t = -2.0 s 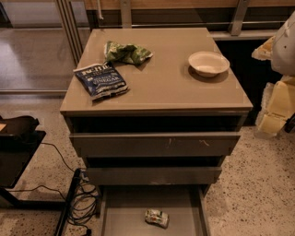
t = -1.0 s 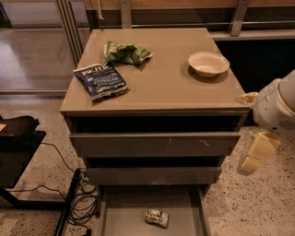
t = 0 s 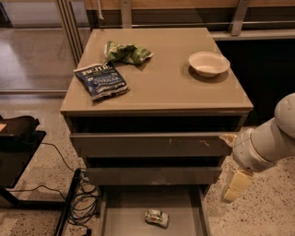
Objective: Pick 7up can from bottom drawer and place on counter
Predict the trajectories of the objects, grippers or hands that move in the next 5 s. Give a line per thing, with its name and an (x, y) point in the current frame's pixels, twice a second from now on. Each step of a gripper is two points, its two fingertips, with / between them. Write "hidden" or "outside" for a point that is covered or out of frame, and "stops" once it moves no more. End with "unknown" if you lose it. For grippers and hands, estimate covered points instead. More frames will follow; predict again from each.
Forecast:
robot gripper: (219, 136)/(225, 201) (210, 147)/(216, 210) (202, 164)/(203, 224) (197, 177)/(193, 234) (194, 184)/(187, 234) (192, 186)/(184, 234) (190, 187)/(180, 234) (184, 190)/(172, 234) (180, 192)/(169, 234) (176, 193)/(166, 234) (171, 194)/(164, 234)

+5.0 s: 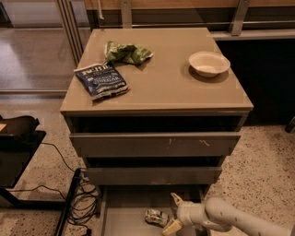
crumpled 7up can: (157, 218) (157, 218) (157, 218) (157, 218) (157, 218) (156, 219) (155, 220) (156, 219) (163, 214) (170, 207) (176, 198)
robot gripper: (171, 194)/(164, 234) (167, 193)/(162, 234) (164, 197)/(158, 234) (163, 199)/(157, 234) (162, 202)/(156, 234) (159, 206)/(152, 233) (157, 211)/(152, 227) (159, 211)/(154, 227) (166, 206)/(161, 223) (173, 198)/(169, 216) (178, 189)/(174, 208)

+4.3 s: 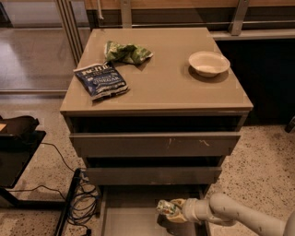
crumpled 7up can: (169, 210) (174, 201) (179, 193) (184, 188) (187, 189) (191, 188) (196, 171) (203, 143) (202, 131) (196, 110) (185, 87)
robot gripper: (171, 201)/(167, 218) (176, 192)/(172, 210) (182, 183)/(178, 202) (186, 178)/(183, 198) (189, 178)/(187, 201) (193, 174)/(191, 201) (198, 156)/(197, 185) (205, 127)/(203, 158) (205, 115)/(202, 146) (199, 94)/(197, 124) (188, 71)/(188, 100)

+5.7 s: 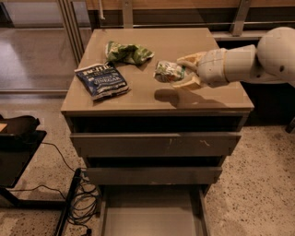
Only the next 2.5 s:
robot gripper: (177, 60)/(172, 86) (174, 59)/(168, 82) (174, 61)/(165, 83) (174, 61)/(165, 83) (178, 57)/(167, 88) (184, 51)/(169, 96)

